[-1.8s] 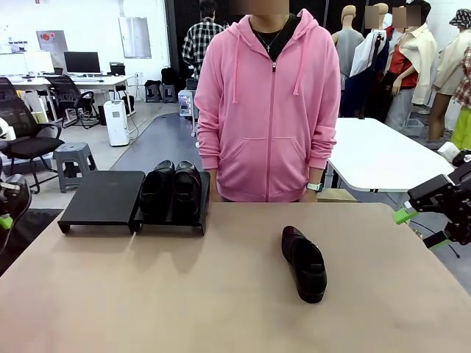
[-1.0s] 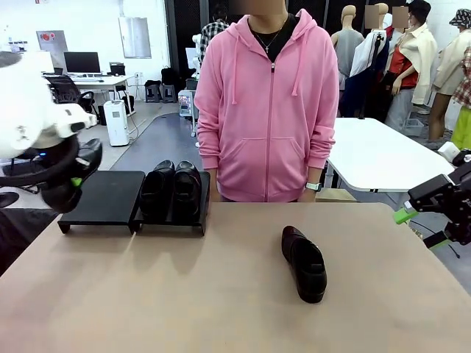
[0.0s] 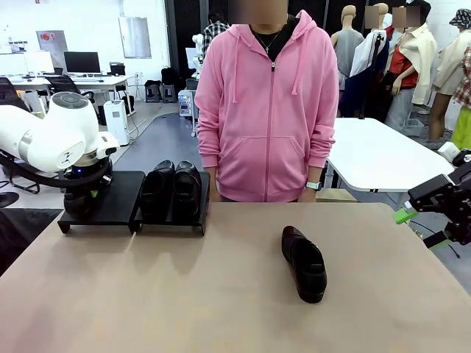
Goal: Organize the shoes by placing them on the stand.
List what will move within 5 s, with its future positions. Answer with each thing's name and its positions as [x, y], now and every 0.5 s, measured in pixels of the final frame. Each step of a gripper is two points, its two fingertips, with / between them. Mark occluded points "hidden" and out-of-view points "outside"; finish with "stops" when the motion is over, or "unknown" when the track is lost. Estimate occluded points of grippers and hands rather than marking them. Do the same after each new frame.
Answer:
robot's left gripper: [93, 193]/[92, 193] [94, 188]/[92, 188] [101, 185]/[88, 182] [117, 185]/[91, 184] [38, 200]/[16, 205] [55, 204]/[32, 221] stops
robot's right gripper: [425, 245]/[397, 219] [425, 245]/[397, 219] [425, 245]/[397, 219] [425, 245]/[397, 220] [425, 245]/[397, 220] [425, 245]/[397, 220] [425, 245]/[397, 220] [425, 245]/[397, 220] [424, 247]/[394, 223] [326, 237]/[288, 243] [315, 233]/[278, 242]

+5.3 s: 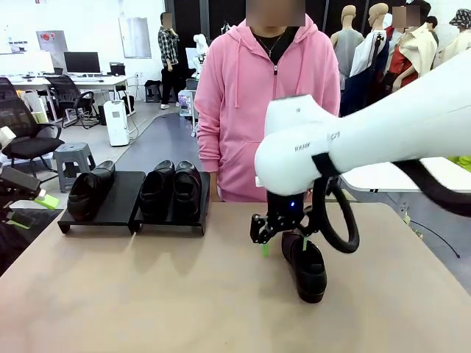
black leather shoe: [305, 264] [305, 264] [305, 264] [305, 264] [305, 264] [305, 262] [305, 260] [335, 256] [353, 264] [314, 273] [248, 283]
robot's right gripper: [302, 248]/[266, 252] [301, 266]/[267, 267] [300, 261]/[266, 262] [308, 261]/[275, 262] [303, 266]/[273, 268] [295, 268]/[282, 268] [296, 259]/[295, 259] [327, 249]/[325, 249] [340, 270]/[338, 270] [274, 268]/[272, 268] [187, 282]/[186, 282]

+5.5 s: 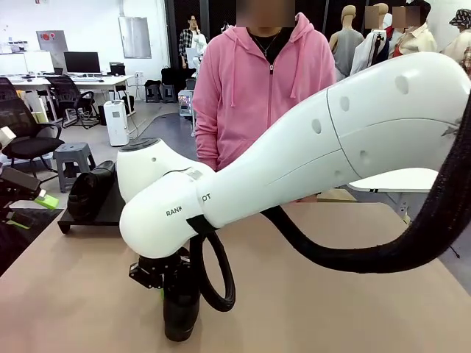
robot's left gripper: [54, 206]/[31, 221] [54, 206]/[31, 221] [54, 206]/[31, 221] [54, 206]/[31, 222] [54, 206]/[31, 222] [54, 206]/[31, 222] [54, 206]/[31, 222] [56, 207]/[32, 223] [148, 249]/[105, 255] [170, 273]/[128, 276] [173, 301]/[134, 302]
robot's right gripper: [167, 293]/[165, 293] [177, 286]/[158, 288] [241, 244]/[199, 247] [367, 256]/[331, 245] [405, 259]/[371, 239] [397, 257]/[363, 239] stops

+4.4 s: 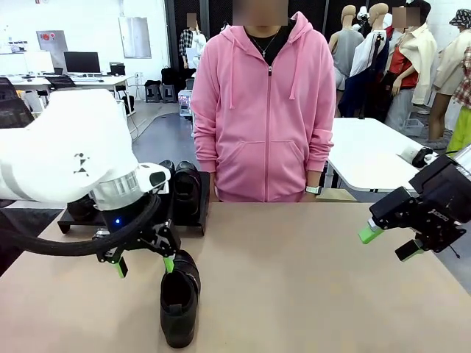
black leather shoe: [180, 299] [180, 299] [180, 299] [180, 299] [181, 292] [154, 251] [85, 197] [53, 195] [74, 189] [97, 182] [120, 174]
robot's left gripper: [170, 269]/[128, 273] [174, 295]/[134, 296] [176, 308]/[141, 307] [168, 306]/[153, 306] [162, 302]/[161, 302] [150, 260]/[148, 260] [41, 200]/[39, 200] [34, 204]/[32, 204] [51, 198]/[50, 198] [97, 184]/[96, 184] [106, 181]/[105, 182]

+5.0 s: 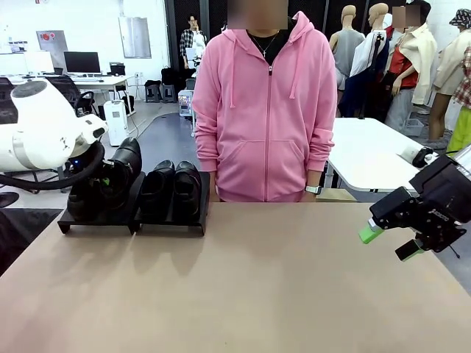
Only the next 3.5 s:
black leather shoe: [120, 174] [121, 182] [122, 189] stops
robot's left gripper: [106, 181]/[105, 182] [107, 189]/[105, 190] [113, 190]/[98, 190] [114, 171]/[86, 171] [84, 182]/[57, 184] [59, 190]/[40, 210] [57, 186]/[36, 206] [56, 186]/[36, 206]

